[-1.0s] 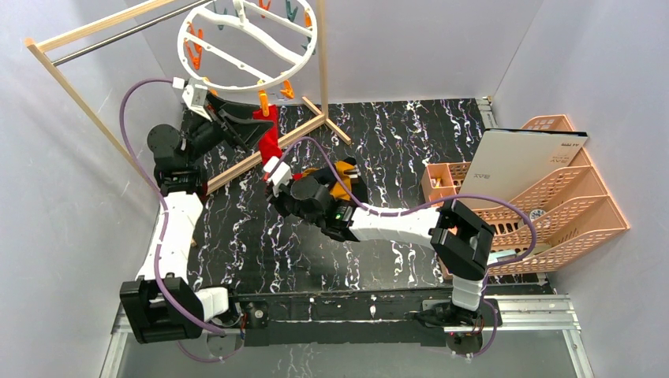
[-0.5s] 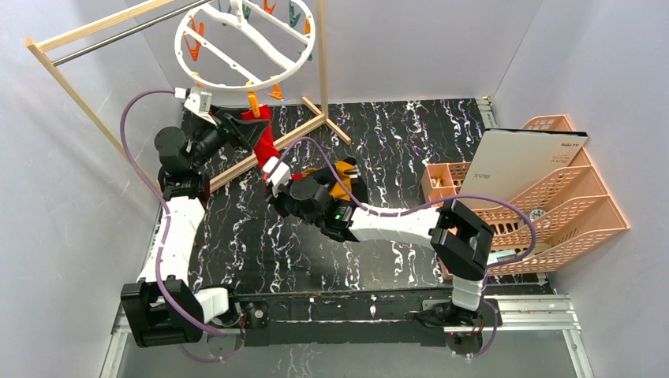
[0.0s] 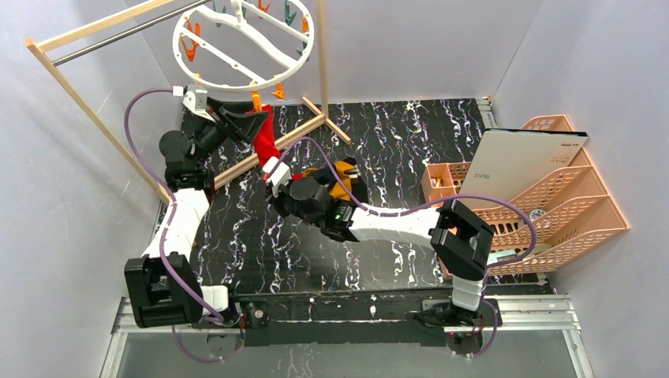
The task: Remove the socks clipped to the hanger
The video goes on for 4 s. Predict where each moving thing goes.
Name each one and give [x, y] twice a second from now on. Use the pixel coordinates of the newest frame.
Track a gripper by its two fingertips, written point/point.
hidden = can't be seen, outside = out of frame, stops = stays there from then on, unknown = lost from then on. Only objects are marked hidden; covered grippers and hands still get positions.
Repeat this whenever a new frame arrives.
red sock: [267, 142] [267, 142] [266, 142] [275, 160] [286, 179] [295, 194] [301, 196] [306, 197] [307, 197]
robot's left gripper: [254, 101]/[267, 111] [255, 95]/[265, 104] [257, 93]/[264, 100] [256, 92]/[258, 94] [254, 91]/[257, 95] [242, 88]/[259, 104] [233, 130]/[255, 134] [226, 160]/[251, 156] [216, 149]/[243, 143]
robot's right gripper: [265, 193]/[265, 193] [265, 193]/[265, 193] [265, 194]/[265, 194] [265, 195]/[265, 195] [268, 197]/[268, 197] [303, 190]/[305, 189] [323, 181]/[337, 171] [325, 197]/[347, 178] [346, 159]/[375, 145]

